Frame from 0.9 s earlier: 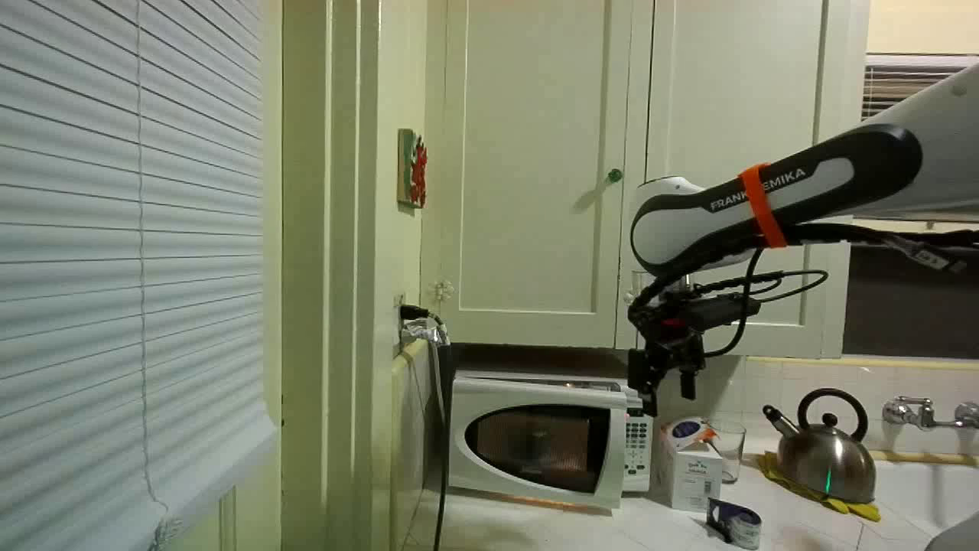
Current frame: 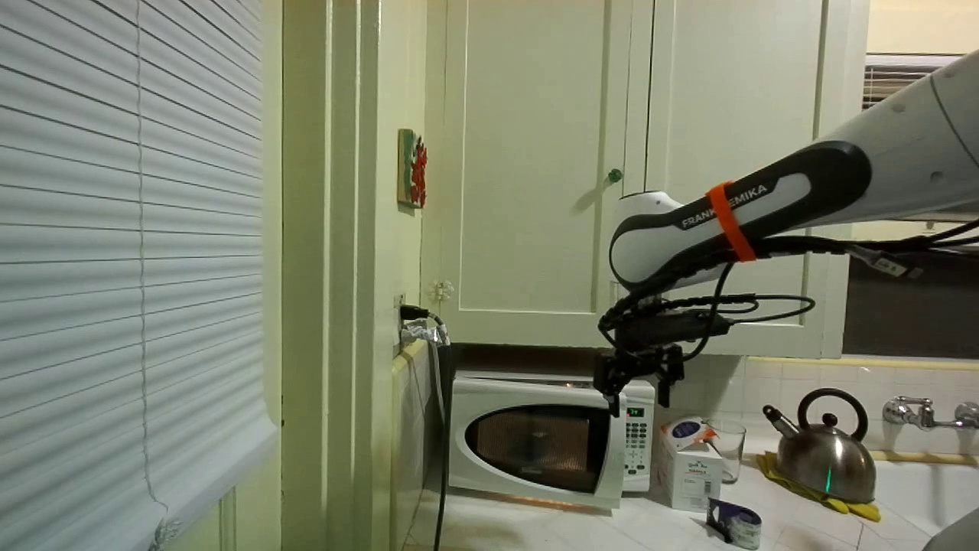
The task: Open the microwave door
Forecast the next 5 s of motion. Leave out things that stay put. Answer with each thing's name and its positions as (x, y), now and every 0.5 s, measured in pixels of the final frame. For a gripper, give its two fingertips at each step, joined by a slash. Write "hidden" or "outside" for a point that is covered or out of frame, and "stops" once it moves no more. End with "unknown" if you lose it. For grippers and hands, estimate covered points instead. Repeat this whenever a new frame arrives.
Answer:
white microwave door: (537, 442) (537, 442) (537, 442) (537, 442) (537, 442) (536, 444) (534, 451) (532, 457) stops
gripper: (663, 405)/(618, 415) (617, 392)/(573, 389) (592, 373)/(576, 371) (589, 373)/(588, 373) (593, 381)/(593, 381) (594, 386)/(593, 386) (594, 397)/(594, 397) (590, 409)/(590, 409) stops

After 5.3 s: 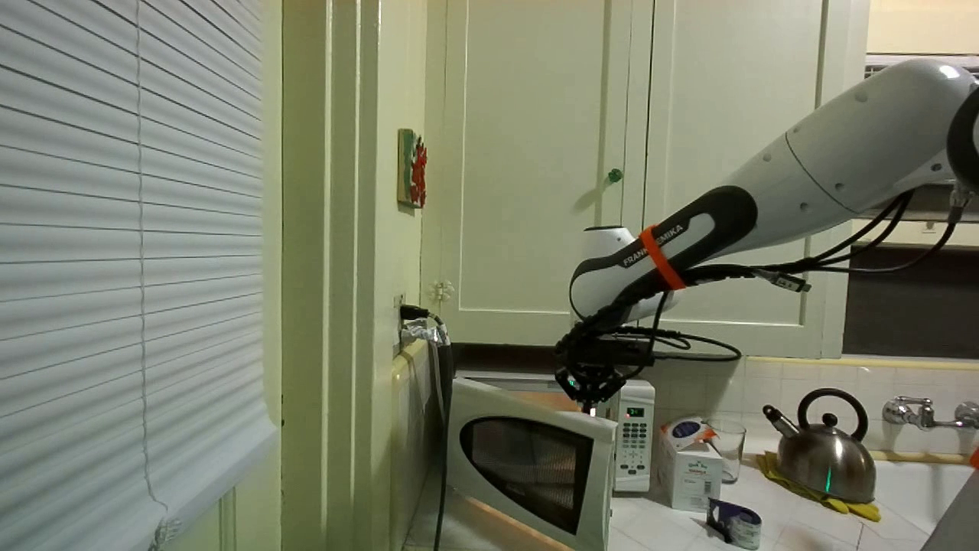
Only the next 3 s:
white microwave door: (528, 464) (518, 470) (498, 476) (468, 483) (441, 484) (438, 484) (448, 484)
gripper: (587, 418)/(587, 418) (566, 426)/(565, 426) (534, 437)/(533, 437) (496, 460)/(495, 460) (458, 465)/(457, 465) (449, 465)/(448, 465) (573, 451)/(572, 451)

